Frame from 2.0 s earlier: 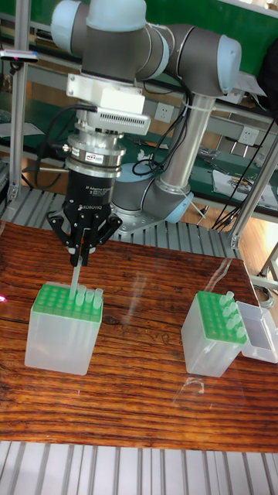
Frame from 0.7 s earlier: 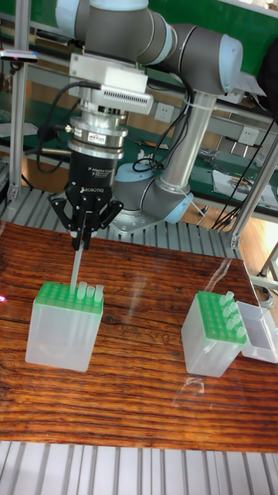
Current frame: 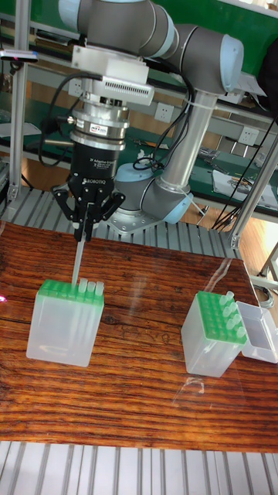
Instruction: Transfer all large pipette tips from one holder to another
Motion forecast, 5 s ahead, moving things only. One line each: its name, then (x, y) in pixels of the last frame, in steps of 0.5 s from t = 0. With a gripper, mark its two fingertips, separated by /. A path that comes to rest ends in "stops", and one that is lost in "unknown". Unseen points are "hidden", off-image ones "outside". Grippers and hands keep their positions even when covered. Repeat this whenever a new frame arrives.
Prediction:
large clear pipette tip: (78, 262) (81, 254) (86, 245) (93, 235) (107, 240) (121, 245) (133, 248) (144, 250) (158, 254) (174, 259) (178, 267)
black two-finger gripper: (78, 240)/(88, 240) (80, 230)/(91, 230) (85, 220)/(96, 221) (91, 211)/(101, 211) (104, 216)/(114, 216) (116, 221)/(127, 222) (129, 224)/(139, 225) (142, 226)/(152, 226) (158, 230)/(168, 230) (176, 235)/(185, 236) (182, 241)/(191, 242)

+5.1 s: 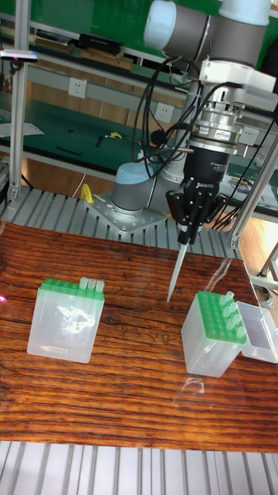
large clear pipette tip: (178, 269) (198, 263) (220, 258) (226, 259) (225, 262) (225, 264) (224, 267) (224, 268) (222, 271) (221, 275) (220, 277)
black two-finger gripper: (182, 242)/(191, 243) (204, 237)/(213, 238) (227, 232)/(237, 234) (234, 234)/(243, 235) (233, 237)/(242, 239) (232, 240)/(241, 241) (231, 242)/(240, 244) (231, 244)/(240, 245) (229, 247)/(238, 249) (227, 251)/(237, 252) (227, 253)/(236, 254)

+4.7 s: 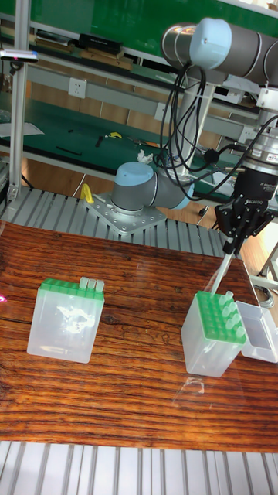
large clear pipette tip: (220, 276) (220, 277) (220, 278) (210, 306) (208, 311) stops
black two-finger gripper: (227, 252)/(236, 253) (227, 253)/(236, 255) (227, 255)/(236, 257) (226, 256)/(238, 257) (223, 256)/(234, 257) (203, 258)/(215, 259) (162, 266)/(174, 266) (128, 271)/(141, 272) (126, 271)/(140, 272) (123, 270)/(137, 271) (111, 271)/(125, 271)

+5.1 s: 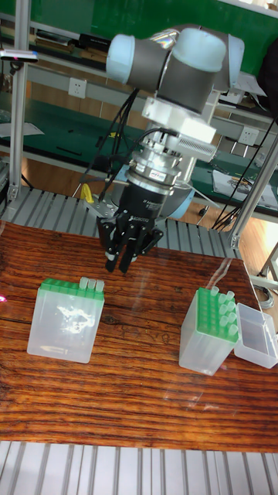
large clear pipette tip: (95, 310) (95, 310) (95, 310) (95, 310) (95, 310) (95, 310) (95, 310) (95, 311) (95, 311) (96, 306) (96, 301)
black two-finger gripper: (109, 271)/(123, 271) (103, 278)/(117, 278) (99, 282)/(113, 282) (97, 283)/(111, 283) (95, 284)/(109, 284) (96, 286)/(109, 286) (96, 287)/(109, 287) (96, 288)/(107, 288) (97, 288)/(106, 289) (98, 282)/(107, 283) (99, 276)/(108, 277)

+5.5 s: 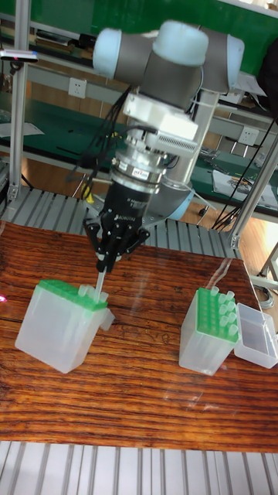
large clear pipette tip: (97, 297) (105, 285) (112, 272) (128, 262) (178, 259) (204, 262) (204, 260) (209, 260) (222, 263) (227, 267) (227, 271)
translucent tip holder with green top: (61, 325) (60, 328) (58, 332) (57, 334) stops
black two-finger gripper: (100, 270)/(109, 271) (107, 255)/(117, 256) (114, 240)/(124, 241) (130, 227)/(140, 228) (179, 224)/(189, 225) (208, 230)/(218, 232) (209, 229)/(218, 230) (215, 229)/(225, 231) (230, 233)/(239, 235) (237, 238)/(245, 239) (238, 243)/(246, 245)

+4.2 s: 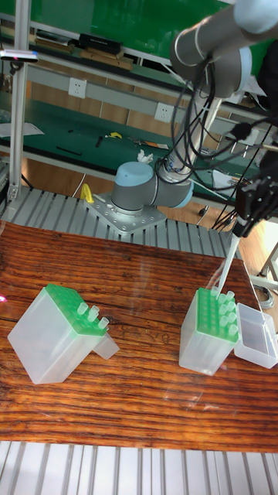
large clear pipette tip: (228, 264) (227, 269) (228, 272) (229, 272) (228, 271) (225, 271) (225, 271) (225, 272) (225, 273) (225, 274) (227, 275)
black two-finger gripper: (236, 234)/(245, 236) (237, 240)/(245, 242) (238, 244)/(246, 246) (240, 244)/(247, 245) (239, 244)/(246, 246) (236, 245)/(242, 246) (235, 246)/(241, 247) (236, 246)/(242, 247) (236, 248)/(241, 248) (236, 249)/(242, 249) (237, 249)/(243, 250)

